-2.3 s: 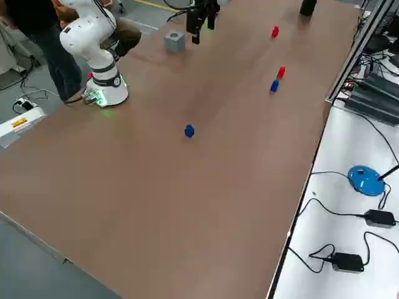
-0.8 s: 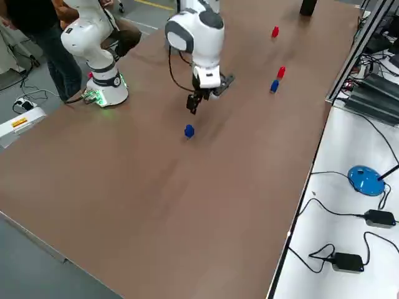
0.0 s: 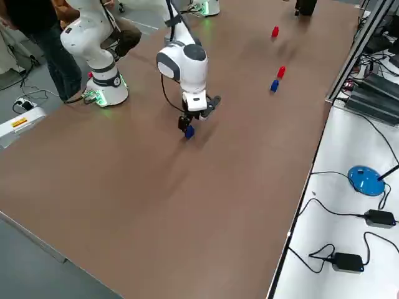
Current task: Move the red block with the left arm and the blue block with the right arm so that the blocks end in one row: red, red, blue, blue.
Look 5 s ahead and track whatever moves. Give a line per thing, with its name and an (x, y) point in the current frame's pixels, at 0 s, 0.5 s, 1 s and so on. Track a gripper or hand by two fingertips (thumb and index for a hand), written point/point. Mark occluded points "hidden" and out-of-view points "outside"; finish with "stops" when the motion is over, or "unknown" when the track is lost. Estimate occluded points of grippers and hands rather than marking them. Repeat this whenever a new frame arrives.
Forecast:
blue block: (190, 131) (190, 131) (190, 131) (190, 131) (190, 131) (192, 131) (198, 130) (205, 128) (217, 123) (230, 118) (241, 113)
red block: (275, 32) (275, 32) (275, 32) (275, 32) (275, 32) (275, 33) (275, 35) (277, 38) (282, 45) (286, 52) (287, 58)
left gripper: (184, 132)/(194, 121) (184, 130)/(193, 119) (184, 129)/(193, 119) (185, 129)/(193, 122) (187, 130)/(192, 124) (190, 130)/(194, 126) (196, 129)/(200, 125) (203, 127)/(206, 123) (216, 122)/(219, 118) (228, 116)/(231, 113) (239, 112)/(243, 108)
right gripper: (296, 16)/(302, 9) (286, 26)/(291, 19) (279, 32)/(284, 25) (277, 31)/(281, 26) (275, 31)/(278, 27) (274, 31)/(277, 29) (275, 33)/(277, 30) (276, 36)/(278, 33) (281, 44)/(284, 41) (285, 51)/(287, 48) (286, 57)/(288, 55)

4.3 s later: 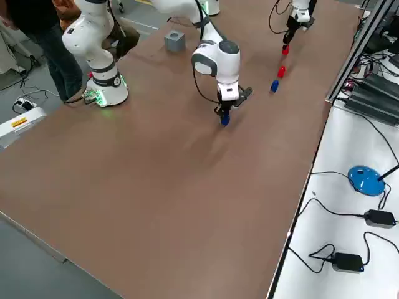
blue block: (225, 120) (236, 115) (246, 111) (251, 108) (255, 106) (259, 103) stops
red block: (286, 49) (287, 56) (288, 61) stops
left gripper: (223, 118)/(227, 115) (235, 114)/(238, 110) (245, 109)/(248, 106) (249, 106)/(253, 103) (253, 104)/(257, 101) (257, 101)/(261, 98) (257, 101)/(262, 96) (257, 100)/(263, 94) (256, 102)/(265, 92) (238, 84)/(251, 72) (219, 66)/(237, 52)
right gripper: (284, 49)/(287, 45) (285, 55)/(288, 52) (287, 59)/(289, 56) (288, 54)/(292, 49) (290, 49)/(296, 42) (292, 45)/(298, 37) outside outside outside outside outside

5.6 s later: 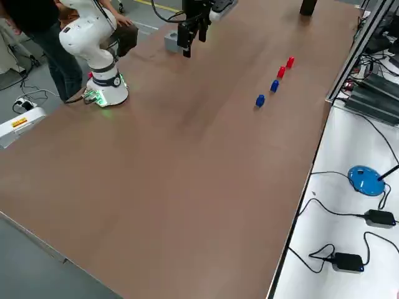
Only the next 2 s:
left gripper: (187, 57)/(203, 41) (183, 52)/(199, 37) (179, 47)/(195, 32) (175, 45)/(192, 31) (171, 47)/(189, 33)
hand on the right: (121, 26)/(129, 26) (124, 23)/(131, 23) (126, 20)/(133, 20) (127, 21)/(134, 21) (127, 25)/(133, 27)

